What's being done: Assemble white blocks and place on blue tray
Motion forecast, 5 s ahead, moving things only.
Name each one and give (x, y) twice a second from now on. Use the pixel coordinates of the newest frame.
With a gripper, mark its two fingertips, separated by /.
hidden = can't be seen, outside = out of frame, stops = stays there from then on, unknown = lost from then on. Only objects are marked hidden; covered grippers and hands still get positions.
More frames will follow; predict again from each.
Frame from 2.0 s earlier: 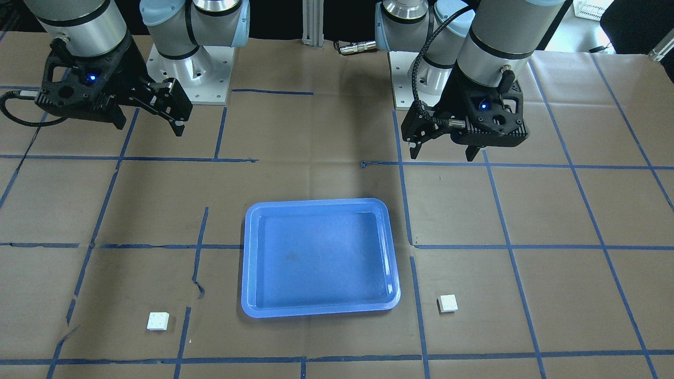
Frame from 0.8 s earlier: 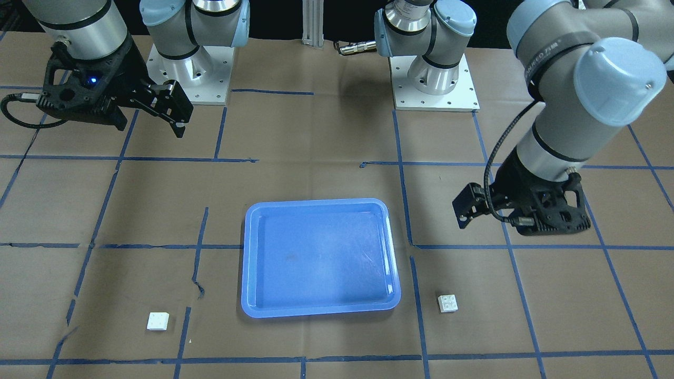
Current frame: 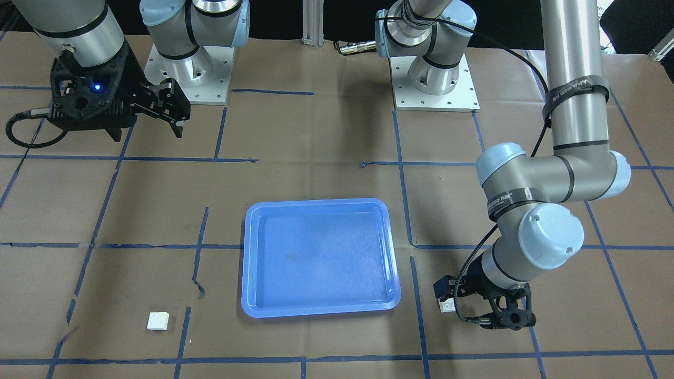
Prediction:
small white block: (448, 303) (448, 303) (446, 304) (445, 305) (395, 281) (344, 255) (339, 253) (336, 253) stops
small white block: (158, 321) (158, 321) (158, 321) (158, 321) (158, 321) (158, 321) (157, 321) (157, 321) (156, 321) (175, 309) (197, 296)
robot's left gripper: (478, 302)/(439, 304) (466, 307)/(429, 307) (455, 309)/(437, 308) (438, 306)/(422, 301) (372, 285)/(362, 271) (344, 266)/(343, 251) (334, 262)/(334, 248) (330, 267)/(330, 244) (350, 255)/(344, 215) (421, 208)/(392, 172) (454, 176)/(407, 157)
robot's right gripper: (175, 121)/(117, 123) (160, 129)/(106, 152) (116, 155)/(79, 199) (77, 200)/(55, 252) (99, 244)/(82, 296) (123, 281)/(111, 329) (139, 290)/(129, 336) (144, 295)/(137, 328) (140, 307)/(136, 324) (132, 304)/(127, 323) (156, 290)/(151, 309)

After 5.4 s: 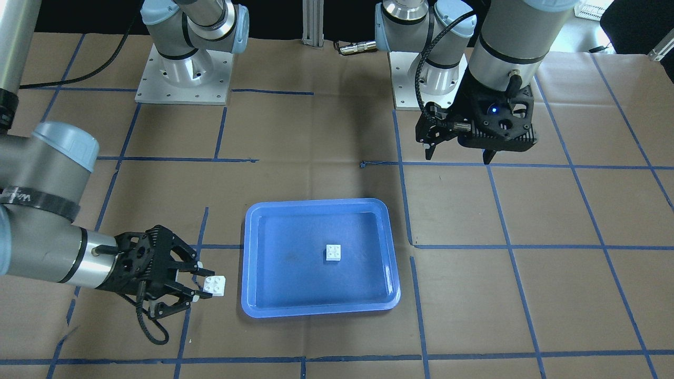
small white block: (214, 285) (254, 275) (281, 266) (301, 258) (315, 252) stops
robot's left gripper: (482, 161)/(430, 156) (488, 153)/(437, 155) (497, 153)/(447, 157) stops
robot's right gripper: (205, 268)/(201, 286) (256, 258)/(254, 275) (289, 249)/(288, 264) (300, 244)/(299, 258) (307, 244)/(307, 257) (309, 245)/(308, 259) stops

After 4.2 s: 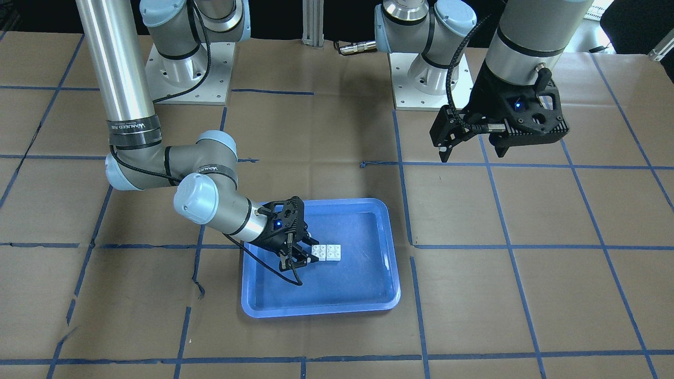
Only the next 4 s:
robot's right gripper: (310, 245)/(309, 259) (310, 244)/(309, 260) (309, 240)/(307, 266) (300, 244)/(290, 283) (266, 229)/(243, 269) (220, 206)/(179, 240) (170, 161)/(112, 173) (179, 119)/(121, 114) (185, 117)/(129, 112)

